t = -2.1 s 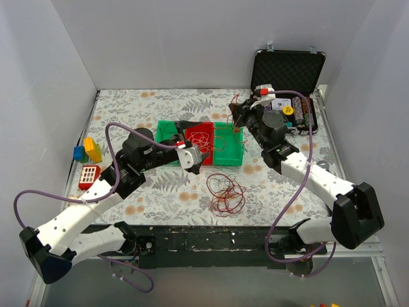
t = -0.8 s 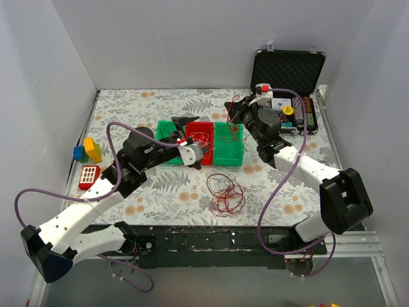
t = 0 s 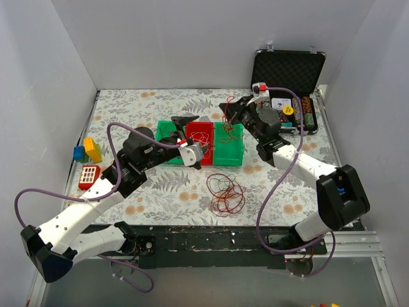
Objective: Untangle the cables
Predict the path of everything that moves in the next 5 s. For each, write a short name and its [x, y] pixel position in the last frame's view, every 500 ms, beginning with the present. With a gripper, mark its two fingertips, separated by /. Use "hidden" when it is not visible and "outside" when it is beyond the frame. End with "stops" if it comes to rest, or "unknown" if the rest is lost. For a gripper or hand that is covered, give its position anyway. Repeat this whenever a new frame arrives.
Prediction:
red cable: [228, 123] [232, 137] [229, 122] [225, 122] [224, 127] [227, 138] [227, 141] stops
robot's left gripper: [199, 117]/[209, 146] [199, 117]/[209, 146] [199, 116]/[209, 145] [199, 116]/[209, 144] [199, 115]/[208, 144] [199, 116]/[209, 145] [199, 116]/[209, 145] [199, 116]/[209, 144] [201, 117]/[210, 145] [201, 121]/[209, 148] [204, 153]/[210, 179]
robot's right gripper: [221, 104]/[221, 104] [224, 119]/[224, 119] [221, 106]/[221, 106] [215, 103]/[215, 103] [216, 113]/[216, 113] [224, 122]/[224, 122] [223, 126]/[230, 126] [228, 133]/[239, 134] [234, 136]/[244, 136] [235, 132]/[245, 132] [229, 177]/[237, 175]

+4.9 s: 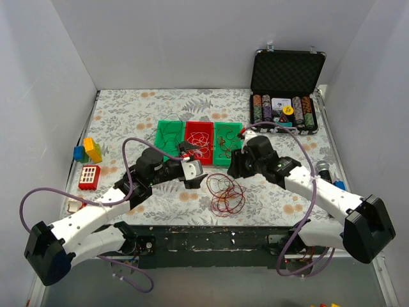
thin black cable: [223, 184] [223, 184] [223, 184] [222, 184] [219, 177] [204, 164] [177, 140] [172, 137] [171, 139] stops
robot's left gripper: [201, 148]/[208, 174] [219, 172]/[219, 189] [221, 177]/[220, 188] [223, 179]/[222, 180] [219, 166]/[219, 167] [212, 149]/[212, 150] [179, 120]/[179, 121] [165, 121]/[166, 122] [161, 132]/[170, 140] [162, 115]/[178, 132] [184, 132]/[193, 156]
robot's right gripper: [228, 172]/[237, 169] [236, 169]/[241, 168] [240, 169]/[243, 168] [241, 169]/[243, 168] [226, 174]/[239, 169] [222, 172]/[233, 164] [233, 157]/[248, 152] [234, 159]/[248, 154] [231, 166]/[246, 160] [221, 194]/[231, 186] [222, 193]/[222, 193]

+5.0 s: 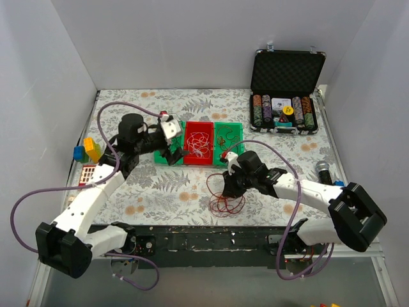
red cable: [225, 200] [219, 191] [217, 184] [219, 168] [221, 141] [219, 122] [224, 108] [224, 76] [233, 107] [232, 118] [232, 128]
robot's left gripper: [181, 128]/[190, 152] [206, 155]/[208, 179] [215, 162]/[214, 178] [216, 154]/[216, 155] [215, 122]/[215, 123] [213, 99]/[214, 101] [220, 88]/[220, 89] [219, 41]/[220, 42] [232, 80]/[232, 81] [235, 95]/[235, 96] [235, 106]/[235, 107]
robot's right gripper: [222, 194]/[223, 194] [219, 177]/[219, 177] [216, 166]/[216, 166] [215, 163]/[219, 158] [222, 168]/[232, 159] [219, 186]/[228, 178] [212, 189]/[217, 184] [216, 196]/[222, 191] [222, 178]/[230, 170] [244, 164]/[252, 161] [250, 162]/[259, 160]

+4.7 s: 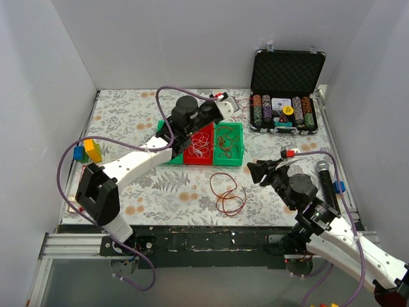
red cable: [232, 123] [231, 131] [228, 140] stops
robot's left gripper: [235, 98]/[235, 99] [233, 111]/[234, 111] [226, 126]/[226, 126] [226, 140]/[227, 140] [225, 132]/[230, 147] [223, 107]/[234, 131] [195, 97]/[211, 116] [192, 96]/[209, 115] [187, 93]/[205, 111] stops
robot's right gripper: [248, 163]/[257, 161] [251, 162]/[260, 160] [251, 163]/[259, 161] [252, 162]/[261, 161] [249, 163]/[260, 162] [230, 184]/[244, 179] [218, 196]/[228, 186] [210, 196]/[219, 184] [219, 204]/[223, 198] [223, 202]/[223, 202] [219, 189]/[222, 186]

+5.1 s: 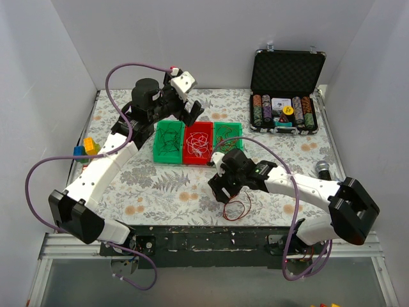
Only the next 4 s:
red cable: [233, 201] [233, 201] [236, 205] [237, 197] [233, 166] [226, 129] [225, 140] [226, 148] [226, 149]
robot's left gripper: [187, 90]/[204, 109] [187, 89]/[204, 109] [187, 89]/[204, 109] [187, 89]/[204, 108] [187, 90]/[204, 109] [185, 87]/[203, 108] [184, 88]/[202, 108] [180, 90]/[201, 105] [168, 85]/[189, 91]
robot's right gripper: [217, 199]/[227, 187] [220, 209]/[231, 196] [224, 203]/[224, 203] [230, 183]/[230, 183] [228, 158]/[228, 158] [223, 109]/[223, 109] [225, 127]/[225, 127] [225, 139]/[225, 139] [226, 134]/[237, 131]

